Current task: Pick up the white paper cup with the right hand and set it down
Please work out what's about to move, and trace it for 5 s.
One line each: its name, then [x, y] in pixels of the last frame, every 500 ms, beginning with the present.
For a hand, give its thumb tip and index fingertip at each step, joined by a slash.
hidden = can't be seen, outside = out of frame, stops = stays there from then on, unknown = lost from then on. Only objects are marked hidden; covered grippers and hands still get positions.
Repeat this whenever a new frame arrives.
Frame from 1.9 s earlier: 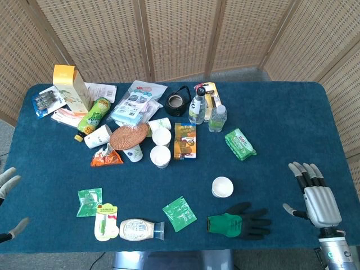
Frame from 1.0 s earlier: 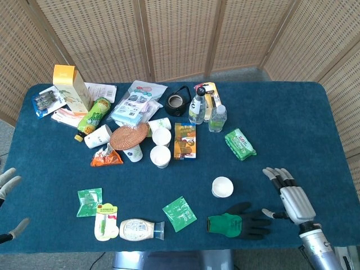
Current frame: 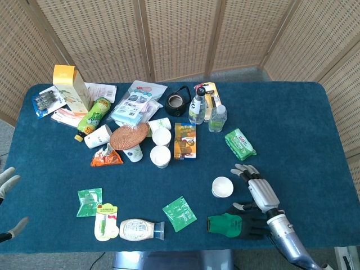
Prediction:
white paper cup: [222, 187] [222, 187] [222, 187] [222, 187] [225, 184] [228, 183] [224, 189] [224, 192] [226, 192] [227, 192] [229, 184]
right robot hand: [233, 204]/[231, 171] [227, 203]/[223, 174] [227, 201]/[224, 177] [228, 197]/[225, 178] [232, 193]/[229, 174] [236, 190]/[230, 174] [229, 198]/[223, 181] [232, 198]/[225, 181] [236, 197]/[228, 181] [236, 196]/[228, 181] [238, 189]/[231, 173]

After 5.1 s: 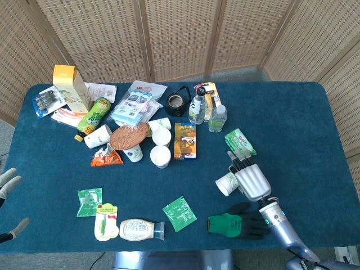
white paper cup: [229, 182] [237, 174] [242, 171] [245, 169] [249, 168] [250, 168] [242, 177] stops
right robot hand: [239, 187]/[232, 172] [244, 180]/[236, 165] [251, 177]/[240, 162] [256, 172]/[243, 162] [260, 170]/[245, 161] [261, 170]/[246, 161] [258, 175]/[241, 167] [260, 174]/[239, 161] [263, 178]/[242, 158] [268, 184]/[263, 151] [285, 190]/[296, 153]

